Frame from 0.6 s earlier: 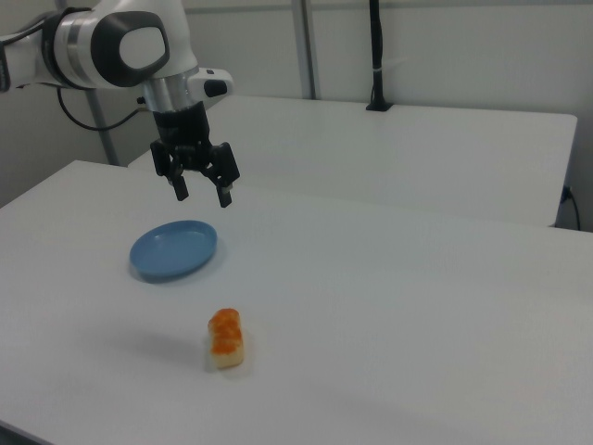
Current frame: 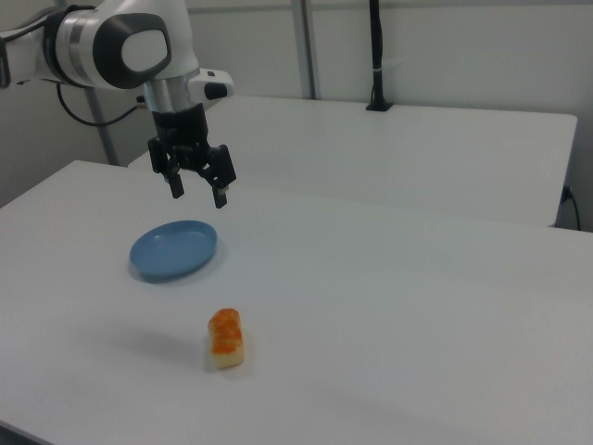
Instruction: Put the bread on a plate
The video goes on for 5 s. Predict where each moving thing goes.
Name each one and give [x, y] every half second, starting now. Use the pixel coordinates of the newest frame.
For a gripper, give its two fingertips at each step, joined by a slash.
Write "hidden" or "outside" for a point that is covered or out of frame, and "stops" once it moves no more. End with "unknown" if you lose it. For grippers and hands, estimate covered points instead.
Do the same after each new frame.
orange-topped bread: [226, 337] [226, 337] [226, 337] [226, 337] [226, 337] [226, 338] [227, 338] [228, 338] [229, 291] [215, 260] [194, 239]
gripper: [220, 205]/[180, 197] [220, 205]/[181, 197] [220, 206]/[181, 198] [215, 233]/[175, 225] [234, 287]/[187, 285] [240, 314]/[193, 320] [248, 331]/[201, 339] [240, 342]/[218, 346] [241, 307]/[225, 310] [232, 245]/[215, 246] [192, 217]/[176, 218]

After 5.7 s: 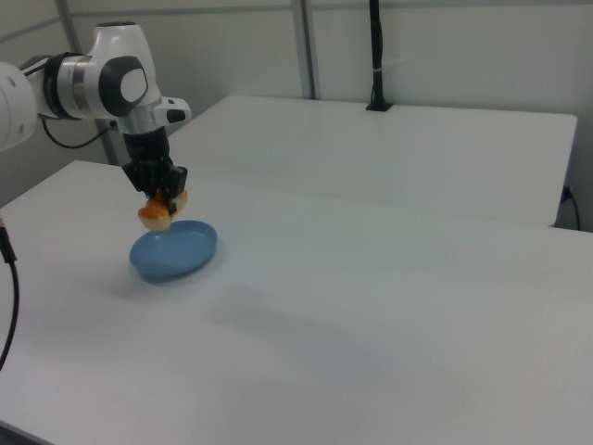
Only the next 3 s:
orange-topped bread: [163, 209] [159, 208] [155, 208] [158, 220] [162, 234] [164, 242] [164, 242]
gripper: [171, 213]/[158, 211] [165, 212]/[152, 209] [163, 213]/[150, 209] [172, 227]/[149, 218] [177, 225]/[151, 214] [178, 193]/[150, 186] [190, 176]/[158, 170]

